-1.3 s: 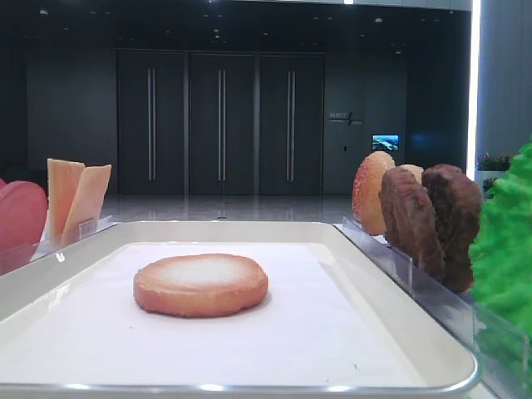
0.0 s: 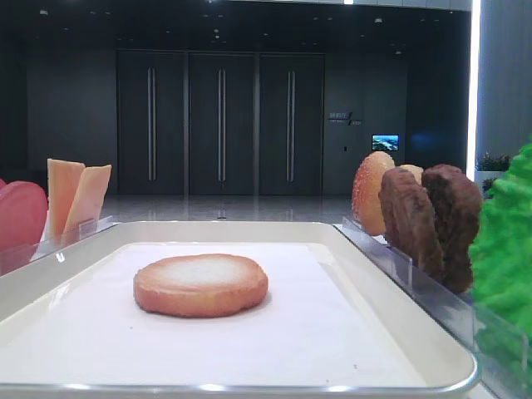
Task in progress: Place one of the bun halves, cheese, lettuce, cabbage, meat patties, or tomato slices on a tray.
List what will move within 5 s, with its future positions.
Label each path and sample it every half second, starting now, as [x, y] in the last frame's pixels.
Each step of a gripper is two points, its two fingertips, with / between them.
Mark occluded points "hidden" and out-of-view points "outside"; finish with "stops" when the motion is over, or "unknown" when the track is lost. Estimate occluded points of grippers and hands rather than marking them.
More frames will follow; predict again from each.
green lettuce leaf: [529, 243] [529, 243] [529, 243] [529, 243] [529, 243] [529, 227] [529, 203] [529, 179] [479, 93] [318, 114] [183, 157]
black robot gripper: outside outside outside outside [524, 106]/[530, 104] [526, 101]/[530, 99] [527, 92]/[530, 92] [529, 84]/[530, 86] outside outside [194, 86]/[215, 80]

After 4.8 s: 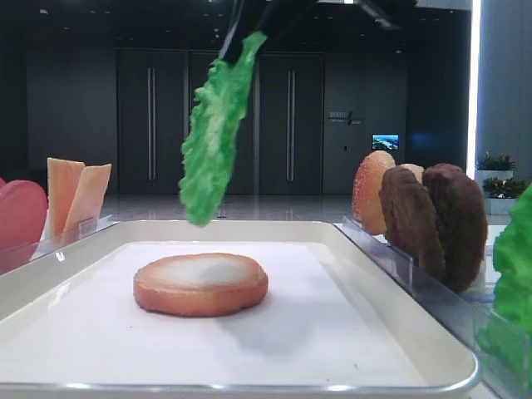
green lettuce leaf: [216, 133] [158, 168] [149, 192] [161, 224] [170, 274] stops
black robot gripper: [228, 62]/[251, 52] [168, 102]/[187, 97] [161, 131]/[180, 126] [181, 166]/[198, 159] [208, 183]/[244, 188] outside outside outside outside outside outside

